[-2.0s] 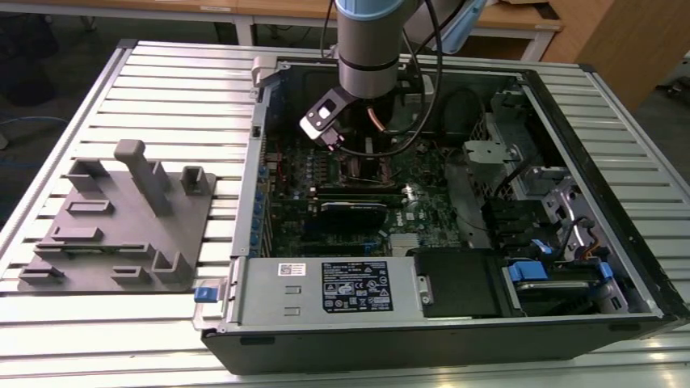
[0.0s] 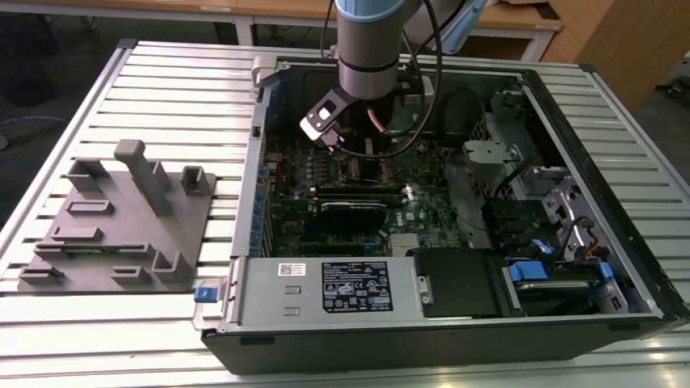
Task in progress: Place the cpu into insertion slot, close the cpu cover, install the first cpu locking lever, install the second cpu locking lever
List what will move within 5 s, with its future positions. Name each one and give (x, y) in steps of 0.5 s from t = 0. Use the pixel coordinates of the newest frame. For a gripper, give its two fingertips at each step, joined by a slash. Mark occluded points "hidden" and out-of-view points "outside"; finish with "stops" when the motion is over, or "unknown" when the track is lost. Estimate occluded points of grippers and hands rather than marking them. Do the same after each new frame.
gripper: (366, 186)/(363, 164) (366, 185)/(363, 162) (366, 182)/(364, 160) (367, 180)/(364, 158) (367, 180)/(364, 158) (367, 180)/(364, 158) (367, 180)/(364, 158) (367, 178)/(364, 160) (366, 174)/(365, 165) stops

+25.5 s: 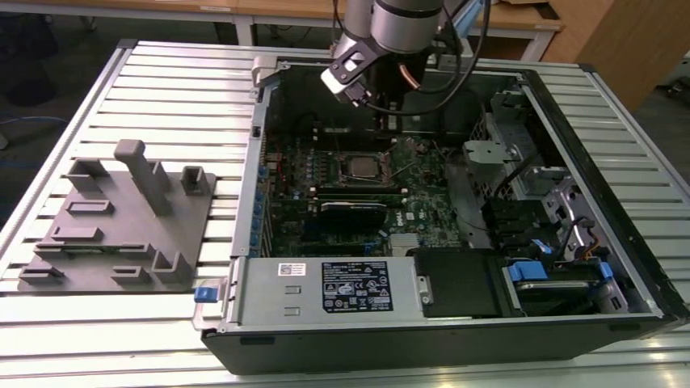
gripper: (379, 149)/(379, 149) (386, 149)/(386, 149) (387, 149)/(387, 149) (390, 149)/(390, 149) (397, 149)/(397, 149) (404, 149)/(404, 149) (406, 149)/(406, 149) (407, 149)/(407, 149) (408, 149)/(408, 149) (412, 149)/(412, 149) (416, 149)/(416, 149)

